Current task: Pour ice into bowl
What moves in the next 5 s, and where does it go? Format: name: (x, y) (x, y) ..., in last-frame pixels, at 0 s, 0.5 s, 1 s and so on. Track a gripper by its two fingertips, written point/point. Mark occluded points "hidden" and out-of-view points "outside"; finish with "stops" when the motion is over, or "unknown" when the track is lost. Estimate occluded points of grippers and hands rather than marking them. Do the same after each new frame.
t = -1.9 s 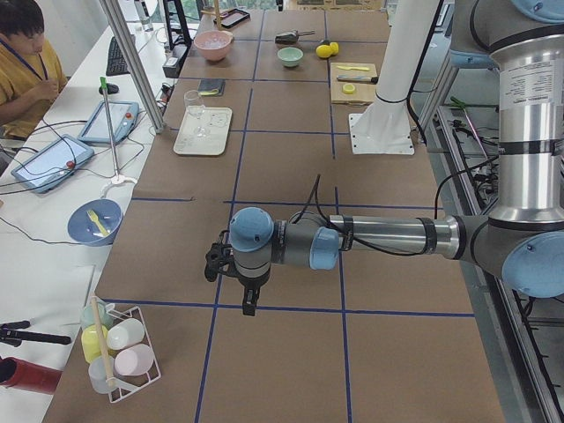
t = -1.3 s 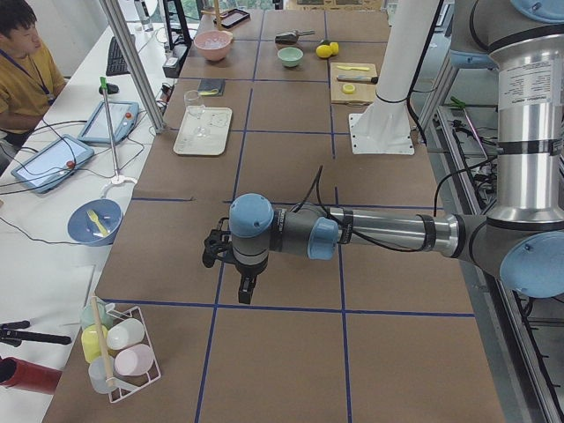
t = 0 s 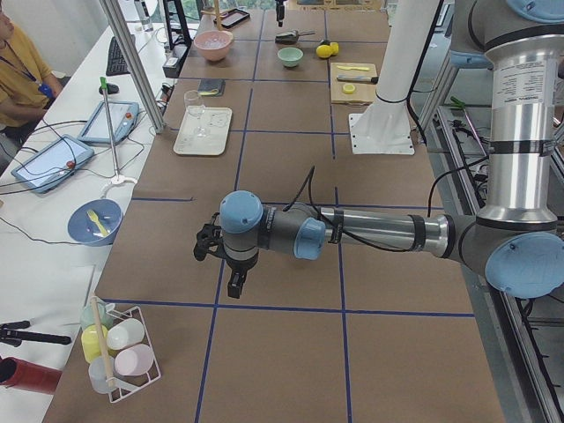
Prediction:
green bowl: (290, 57) (290, 57) (290, 57) (289, 59) (285, 69) (281, 78) (279, 93) (283, 118) (286, 144) stops
robot's left gripper: (238, 292)/(247, 262) (238, 289)/(248, 260) (238, 287)/(248, 258) (237, 285)/(248, 256) (237, 284)/(248, 255) (239, 278)/(250, 250) (237, 267)/(252, 240) (241, 262)/(258, 237) (243, 254)/(261, 231) (254, 227)/(268, 204) (267, 230)/(277, 207)
robot's right gripper: (281, 29)/(279, 24) (283, 45)/(282, 39) (287, 53)/(287, 47) (288, 57)/(288, 50) (287, 56)/(287, 54) (281, 61)/(281, 61) (282, 94)/(282, 94) (283, 124)/(283, 124) (287, 138)/(288, 137) (279, 129)/(283, 123) (263, 96)/(269, 90)

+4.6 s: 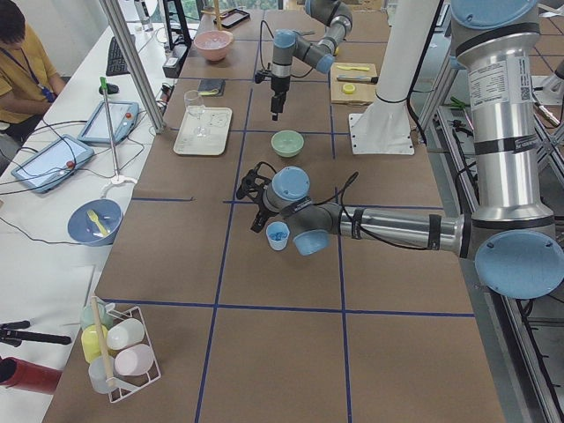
light blue cup: (278, 236) (278, 236) (278, 236) (278, 236) (278, 236) (278, 236) (278, 236) (278, 236) (278, 236) (277, 233) (272, 211)
robot's left gripper: (255, 226)/(269, 203) (270, 230)/(279, 207) (284, 233)/(289, 210) (286, 240)/(288, 217) (287, 237)/(289, 214) (285, 242)/(288, 221) (285, 241)/(288, 221) (282, 245)/(285, 224) (276, 248)/(278, 228) (271, 251)/(273, 230) (268, 250)/(270, 231)
robot's right gripper: (276, 124)/(280, 117) (263, 94)/(269, 88) (262, 90)/(268, 84) (262, 90)/(268, 85) (262, 90)/(268, 84) (259, 83)/(265, 78) (252, 58)/(259, 56) (254, 44)/(260, 41) (259, 39)/(263, 34) stops

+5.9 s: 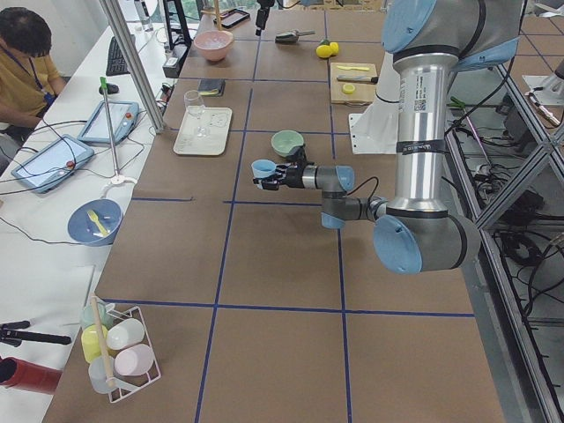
light blue cup: (264, 174) (263, 147) (261, 137) (265, 135) (271, 135) (278, 135) (277, 138) (275, 141) (273, 145) (270, 165) (266, 186)
robot's left gripper: (253, 180)/(261, 172) (253, 147)/(262, 145) (252, 134)/(260, 142) (254, 129)/(259, 143) (268, 128)/(272, 143) (272, 126)/(274, 142) (272, 125)/(273, 141) (271, 123)/(273, 139) (266, 136)/(269, 151) (254, 167)/(260, 178) (254, 192)/(263, 193)

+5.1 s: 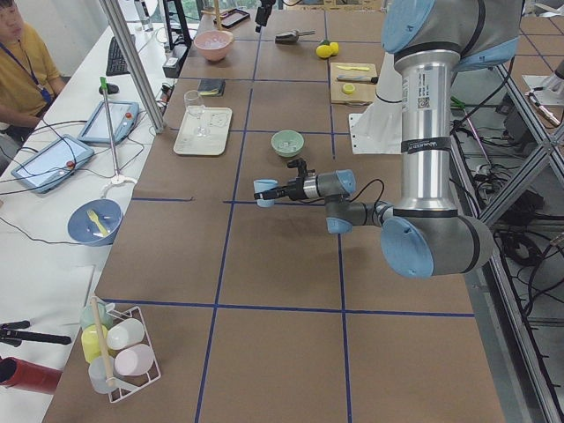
light blue cup: (265, 192) (265, 210) (267, 222) (268, 231) (270, 232) (272, 232) (273, 233) stops
robot's left gripper: (255, 197)/(263, 194) (258, 219)/(263, 208) (261, 235)/(263, 220) (262, 243)/(263, 228) (265, 242)/(266, 228) (266, 243)/(267, 229) (266, 244)/(267, 229) (271, 245)/(274, 226) (287, 248)/(293, 229) (304, 240)/(316, 223) (304, 253)/(321, 238)

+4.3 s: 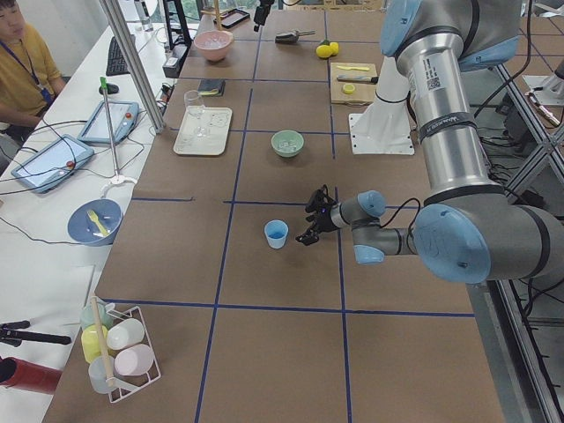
green bowl: (287, 144) (287, 144) (287, 144) (287, 144) (287, 144) (287, 144) (287, 144) (287, 144) (285, 135) (280, 100) (278, 57)
robot's left gripper: (297, 239)/(306, 221) (308, 248)/(323, 233) (290, 255)/(308, 238) (267, 253)/(283, 234) (243, 246)/(257, 223) (224, 240)/(237, 215) (221, 239)/(234, 215) (220, 239)/(233, 215) (220, 239)/(234, 215) (223, 252)/(235, 227) (213, 266)/(226, 239)
robot's right gripper: (257, 34)/(262, 28) (259, 39)/(265, 33) (265, 56)/(271, 50) (270, 79)/(276, 72) (275, 115)/(281, 107) (286, 134)/(291, 124) (286, 138)/(291, 129) (287, 141)/(290, 134) (288, 136)/(288, 136) (278, 94)/(278, 94) (277, 56)/(277, 56)

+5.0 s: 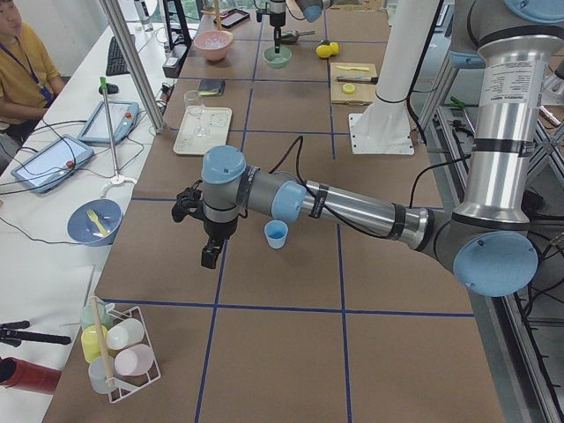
robot's left gripper: (213, 266)/(226, 239) (239, 271)/(250, 242) (246, 275)/(260, 247) (247, 284)/(263, 257) (248, 288)/(264, 261) (250, 292)/(266, 264) (251, 295)/(266, 268) (255, 304)/(265, 274) (256, 304)/(263, 274) (253, 299)/(260, 269) (243, 296)/(251, 266)
robot's right gripper: (277, 56)/(277, 56) (284, 50)/(284, 49) (283, 56)/(283, 55) (284, 58)/(284, 58) (285, 61)/(285, 60) (277, 51)/(277, 47) (265, 31)/(265, 26) (270, 22)/(269, 16) stops

